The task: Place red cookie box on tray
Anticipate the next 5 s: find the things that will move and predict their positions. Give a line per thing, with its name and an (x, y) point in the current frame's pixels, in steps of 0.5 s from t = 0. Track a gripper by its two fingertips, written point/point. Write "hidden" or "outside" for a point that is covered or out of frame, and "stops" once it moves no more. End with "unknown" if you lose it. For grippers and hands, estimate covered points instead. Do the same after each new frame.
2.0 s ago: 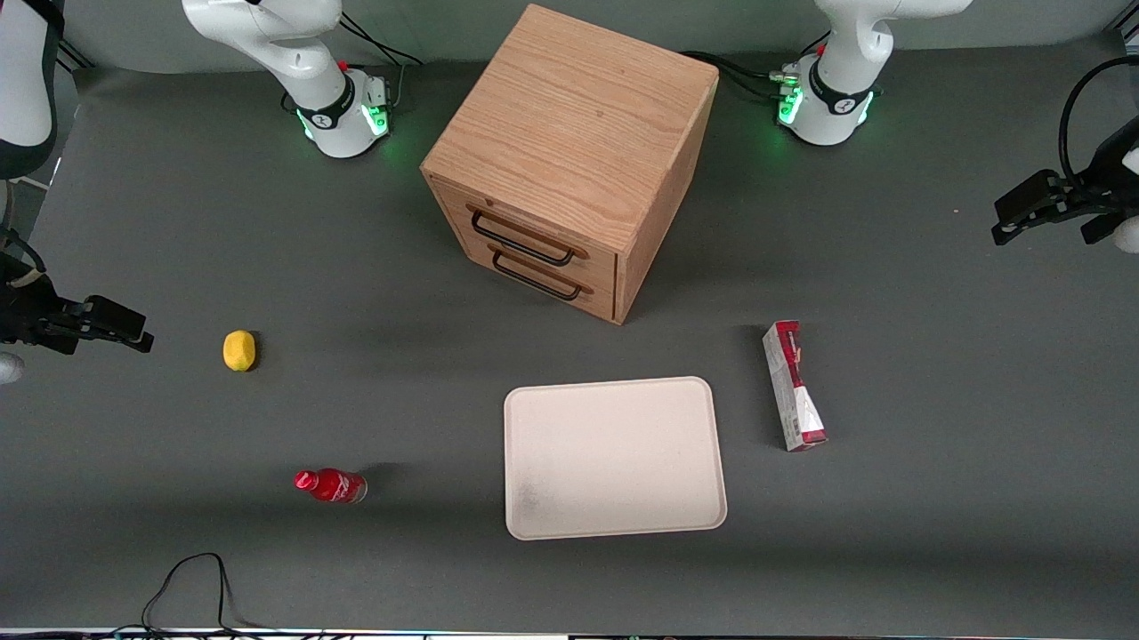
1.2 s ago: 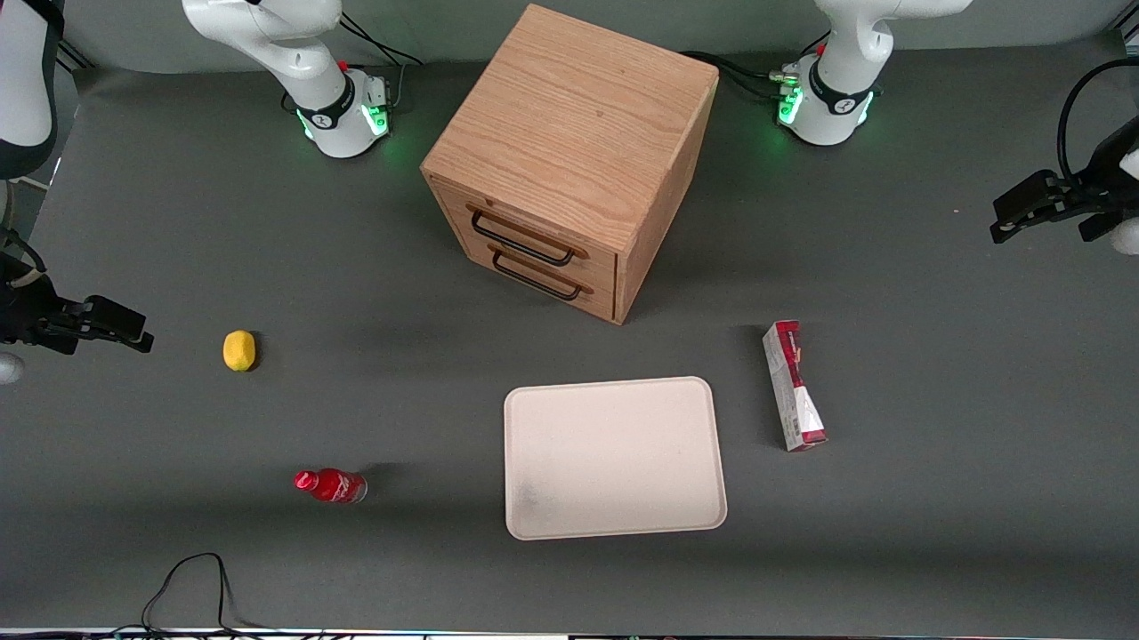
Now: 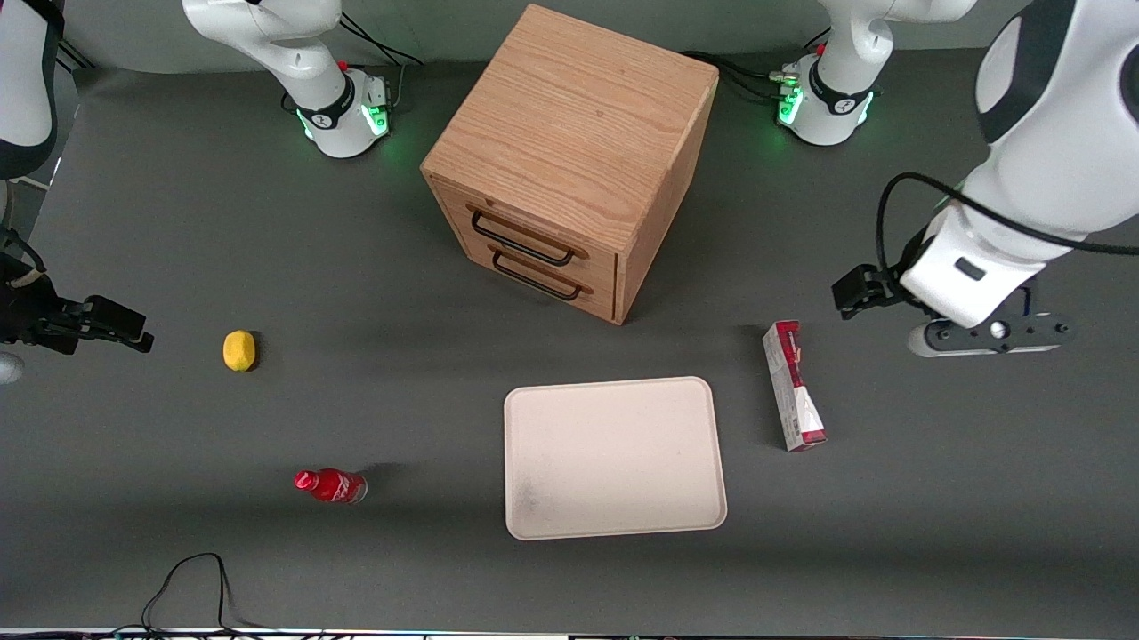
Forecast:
red cookie box: (794, 386) (794, 386) (794, 386) (794, 386) (794, 386) (795, 386) (801, 386) (837, 370) (907, 315) (888, 335) (800, 370)
gripper: (845, 313)/(921, 308) (842, 333)/(917, 326) (821, 387)/(886, 380) (791, 400)/(846, 395) (775, 399)/(825, 395) (779, 391)/(813, 389) (797, 389)/(799, 388) (833, 376)/(836, 376) (900, 318)/(902, 318) (882, 337)/(885, 336) (798, 384)/(801, 384)

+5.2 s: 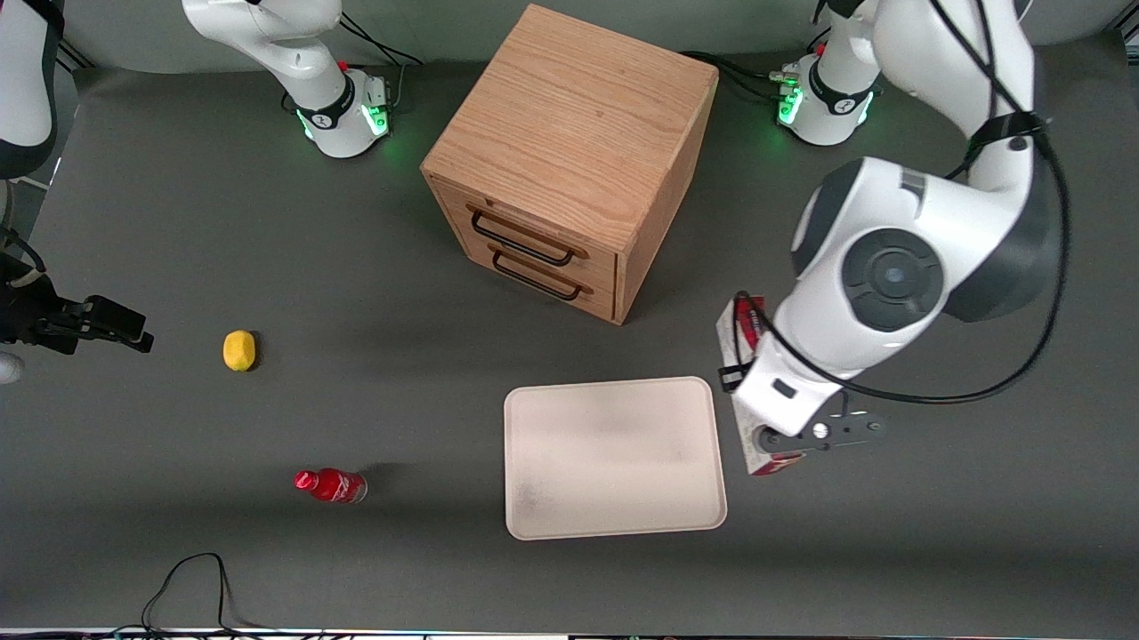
red cookie box: (760, 386) (731, 386) (717, 414) (705, 432) stops
gripper: (753, 389)/(756, 389) (724, 388)/(727, 387) (713, 421)/(715, 420) (701, 435)/(703, 434) (698, 438)/(700, 438) (698, 440)/(700, 440) (688, 437)/(727, 431) (708, 398)/(772, 386) (745, 337)/(820, 323) (850, 335)/(928, 321) (965, 292)/(1046, 282)

